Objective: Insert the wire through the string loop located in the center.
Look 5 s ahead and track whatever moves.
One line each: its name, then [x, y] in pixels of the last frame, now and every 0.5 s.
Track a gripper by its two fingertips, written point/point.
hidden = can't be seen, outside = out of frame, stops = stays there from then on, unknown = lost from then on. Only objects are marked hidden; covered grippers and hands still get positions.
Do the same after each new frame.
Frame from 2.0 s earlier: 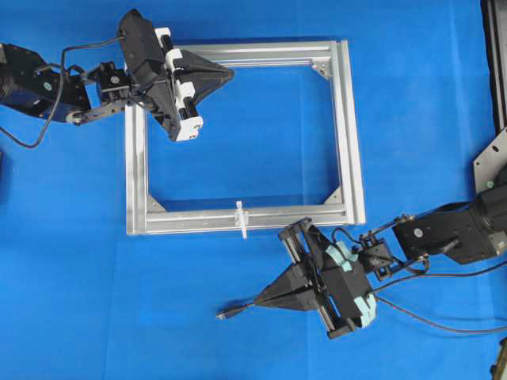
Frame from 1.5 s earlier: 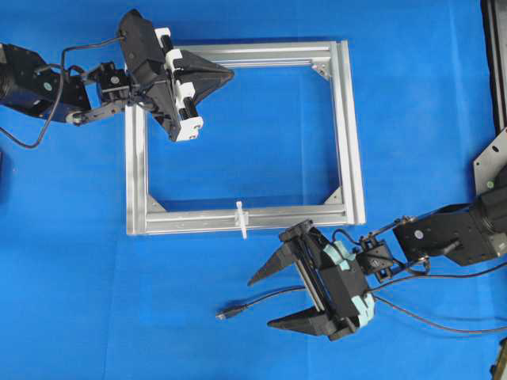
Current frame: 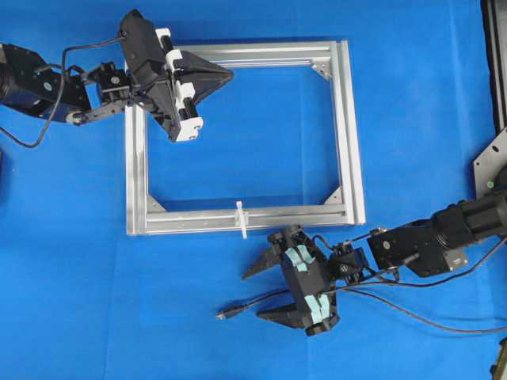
black wire with plug: [361, 294] [361, 290] [363, 289] [365, 288] [365, 288] [365, 288] [370, 285] [384, 275] [387, 254] [385, 232] [385, 226]
robot's right gripper: [257, 320]/[245, 282] [253, 303]/[252, 302] [255, 302]/[255, 301] [259, 301]/[259, 300] [259, 301]/[259, 300] [259, 301]/[259, 300] [267, 298]/[266, 297] [305, 282]/[304, 280] [302, 270]/[302, 269] [289, 217]/[289, 216] [290, 217]/[290, 216]

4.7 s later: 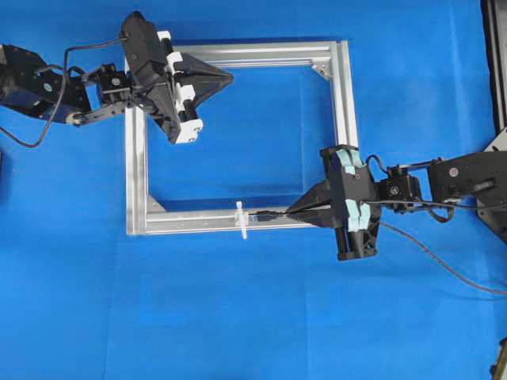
black wire with plug: [385, 226] [385, 226] [385, 226] [385, 226] [377, 229] [360, 237] stops
robot's left gripper: [228, 82]/[229, 85] [228, 82]/[229, 86] [228, 82]/[229, 85] [228, 82]/[229, 86] [228, 82]/[229, 86] [228, 83]/[229, 86] [226, 84]/[227, 87] [215, 152]/[215, 156] [206, 232]/[206, 236] [207, 227]/[206, 231] [211, 202]/[203, 257]
robot's right gripper: [289, 217]/[289, 216] [290, 218]/[290, 216] [290, 218]/[290, 217] [290, 218]/[290, 217] [284, 221]/[284, 220] [249, 226]/[249, 225] stops

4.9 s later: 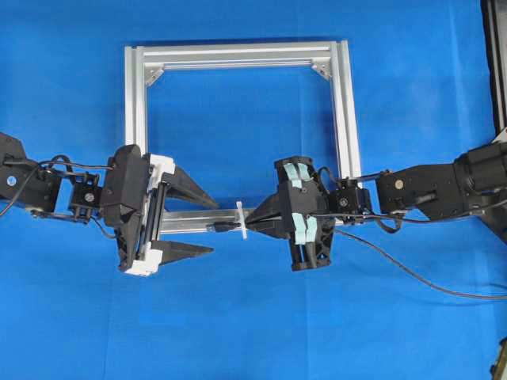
black wire with plug: [358, 239] [358, 239] [358, 239] [358, 239] [358, 239] [358, 239] [358, 239] [357, 239] [333, 247] [298, 259] [293, 260]
robot's left gripper: [211, 203]/[203, 255] [215, 197]/[210, 250] [219, 200]/[215, 252] [220, 201]/[215, 252] [219, 201]/[214, 251] [216, 223]/[215, 230] [216, 223]/[215, 230] [216, 223]/[215, 230] [172, 215]/[171, 223] [110, 207]/[109, 215] [95, 204]/[94, 212]
robot's right gripper: [246, 227]/[246, 226] [246, 227]/[246, 226] [246, 227]/[246, 226] [246, 227]/[246, 226] [246, 227]/[246, 226] [246, 227]/[246, 225] [246, 228]/[246, 226] [248, 255]/[244, 208] [256, 257]/[251, 211] stops

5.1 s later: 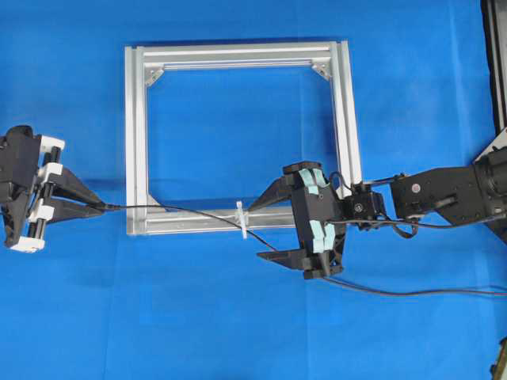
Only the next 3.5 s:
robot's left gripper: [96, 204]/[95, 212] [99, 188]/[90, 230] [101, 186]/[91, 234] [104, 182]/[93, 233] stops
robot's right gripper: [257, 258]/[251, 212] [257, 261]/[251, 214] [259, 259]/[254, 211] [269, 248]/[263, 196] stops

